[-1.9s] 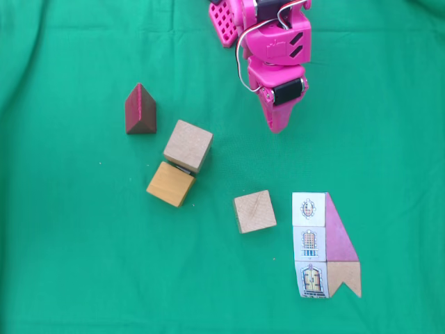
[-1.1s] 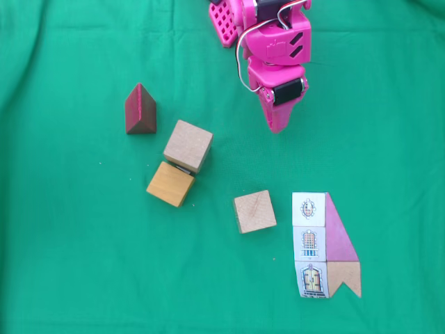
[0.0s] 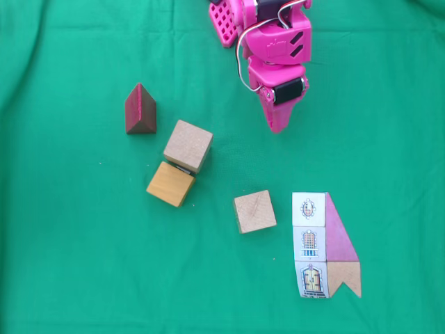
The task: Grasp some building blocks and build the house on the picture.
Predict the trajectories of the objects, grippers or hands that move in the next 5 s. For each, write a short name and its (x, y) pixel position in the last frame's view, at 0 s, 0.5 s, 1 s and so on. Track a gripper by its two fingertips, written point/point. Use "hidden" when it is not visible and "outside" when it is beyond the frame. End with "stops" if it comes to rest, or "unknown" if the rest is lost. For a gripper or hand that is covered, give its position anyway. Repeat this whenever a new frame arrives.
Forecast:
pink robot gripper: (277, 131)/(276, 128) (287, 134)/(286, 130) (280, 166)/(278, 162) (276, 214)/(275, 209) (251, 223)/(251, 217) (246, 232)/(247, 225) (249, 232)/(248, 216) (253, 232)/(249, 208) (255, 234)/(250, 200) (256, 243)/(249, 194) (260, 246)/(252, 190)

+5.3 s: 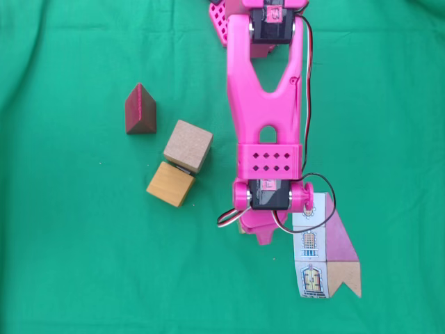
light wooden cube: (254, 212) (254, 212) (254, 211) (254, 210) (254, 218) (238, 200) (237, 174) (237, 172) (193, 166) (171, 155) (148, 148)
pink robot gripper: (265, 244)/(256, 190) (272, 243)/(261, 191) (271, 240)/(261, 191) (269, 235)/(261, 191) (271, 241)/(263, 196) (253, 223)/(249, 180) (253, 197)/(250, 156) (254, 194)/(252, 154) (202, 185)/(206, 147) (174, 175)/(182, 136) (161, 167)/(171, 127)

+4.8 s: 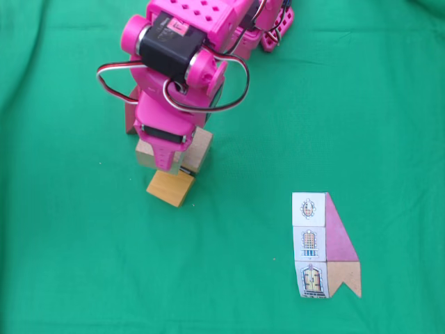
light wooden cube: (162, 148) (127, 148) (86, 144) stops
pink robot gripper: (163, 169)/(172, 129) (158, 164)/(169, 124) (159, 161)/(170, 126) (170, 169)/(177, 120) (156, 165)/(164, 110) (106, 171)/(124, 112) (83, 178)/(101, 116) (89, 178)/(94, 116) (89, 189)/(90, 126) (83, 177)/(88, 120) (92, 166)/(90, 122)

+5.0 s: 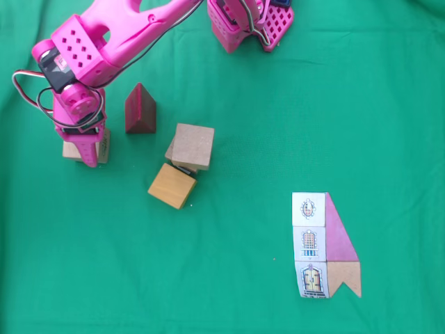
pink robot gripper: (92, 166)/(90, 122) (66, 170)/(70, 125) (68, 173)/(70, 127) (69, 173)/(70, 127) (75, 169)/(75, 125) (75, 168)/(74, 124) (69, 168)/(71, 123) (69, 161)/(71, 118) (105, 136)/(94, 105) (121, 131)/(106, 100) (148, 130)/(129, 95)

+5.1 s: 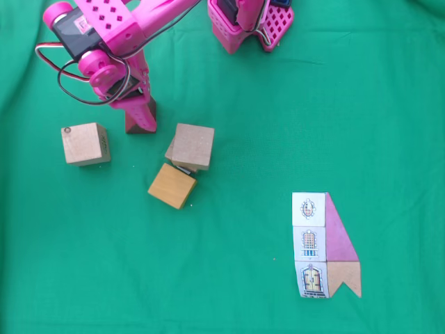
red triangular roof block: (140, 111) (140, 111) (140, 111) (140, 111) (143, 111) (139, 110) (139, 121) (129, 140) (105, 172) (116, 198) (150, 222)
pink robot gripper: (153, 130)/(133, 94) (142, 143)/(123, 94) (139, 145)/(122, 94) (145, 139)/(131, 92) (143, 129)/(131, 92) (139, 129)/(129, 90) (144, 137)/(133, 100) (139, 154)/(127, 117) (118, 184)/(106, 145) (132, 208)/(116, 171) (170, 229)/(147, 196)

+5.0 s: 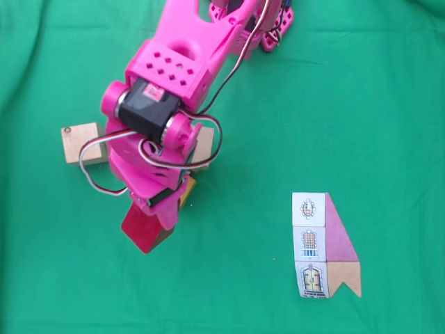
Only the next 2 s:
red triangular roof block: (150, 222) (161, 205) (171, 188) (173, 186) (175, 184)
pink robot gripper: (170, 229)/(147, 196) (179, 214)/(156, 182) (187, 200)/(165, 168) (191, 200)/(163, 166) (194, 200)/(162, 163)

